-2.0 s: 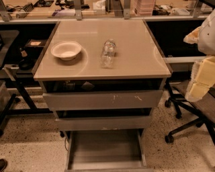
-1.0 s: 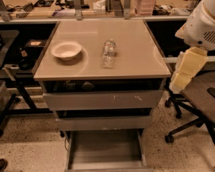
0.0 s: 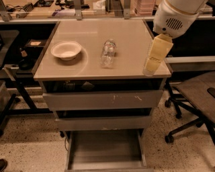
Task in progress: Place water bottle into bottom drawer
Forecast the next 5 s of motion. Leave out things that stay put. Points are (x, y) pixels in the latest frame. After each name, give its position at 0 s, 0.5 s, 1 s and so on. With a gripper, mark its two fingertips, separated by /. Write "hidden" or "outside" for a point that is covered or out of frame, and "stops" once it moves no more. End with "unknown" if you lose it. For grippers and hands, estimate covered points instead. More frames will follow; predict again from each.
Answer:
robot gripper with yellow fingers: (147, 74)/(155, 31) (133, 72)/(143, 31) (126, 69)/(137, 30) (121, 66)/(134, 31) (115, 62)/(133, 34) (114, 59)/(134, 37) (113, 56)/(134, 39) (109, 52)/(131, 38) (104, 48)/(127, 38) (101, 48)/(125, 38) (96, 49)/(120, 42)

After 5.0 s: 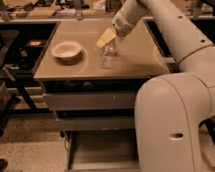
robot gripper with yellow fingers: (96, 49)/(120, 42) (95, 49)/(120, 43) (94, 49)/(119, 44) (93, 49)/(118, 45) (92, 50)/(118, 45) (92, 50)/(119, 46) (96, 52)/(123, 48) (100, 54)/(119, 50) (105, 55)/(115, 51) (105, 55)/(114, 51) (104, 54)/(113, 50)

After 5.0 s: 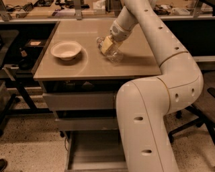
clear plastic water bottle: (110, 50) (112, 48) (116, 50) (120, 54) (122, 57) (124, 70) (125, 75) (127, 87) (128, 99) (126, 112) (123, 125)
robot gripper with yellow fingers: (104, 54)/(113, 50) (106, 52)/(115, 48) (110, 54)/(119, 50) (113, 58)/(122, 54) (115, 61)/(124, 56) (116, 74)/(126, 68) (118, 78)/(127, 72) (118, 90)/(128, 84) (119, 101)/(129, 96) (117, 114)/(127, 109) (115, 127)/(125, 123)

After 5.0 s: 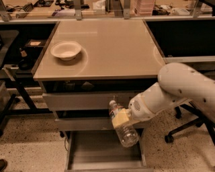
clear plastic water bottle: (123, 125) (119, 136) (117, 141) (116, 148) (115, 153) (114, 157) (112, 160) (110, 160) (108, 159) (106, 156) (104, 154)
robot gripper with yellow fingers: (115, 127)/(125, 123) (111, 137)/(121, 134) (109, 141)/(119, 140) (109, 150)/(118, 149) (108, 155)/(117, 154) (107, 158)/(116, 158) (106, 160)/(115, 161) (105, 159)/(113, 162) (103, 157)/(111, 161) (101, 155)/(108, 158) (99, 152)/(106, 156)

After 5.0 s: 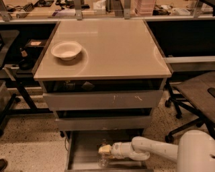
clear plastic water bottle: (104, 154) (102, 153) (101, 152) (99, 152) (98, 151) (98, 151) (97, 153) (98, 155) (98, 157) stops
grey drawer: (106, 152) (106, 152) (106, 152) (106, 152) (106, 152) (106, 152) (106, 152) (106, 152) (106, 154) (106, 156) (106, 156)
robot gripper with yellow fingers: (99, 152)/(106, 156) (98, 151)/(104, 155) (96, 151)/(103, 155) (95, 150)/(101, 154) (93, 150)/(100, 153) (93, 151)/(100, 154) (93, 153)/(99, 155) (93, 155)/(99, 157) (93, 156)/(99, 159) (93, 158)/(99, 160) (92, 157)/(100, 160)

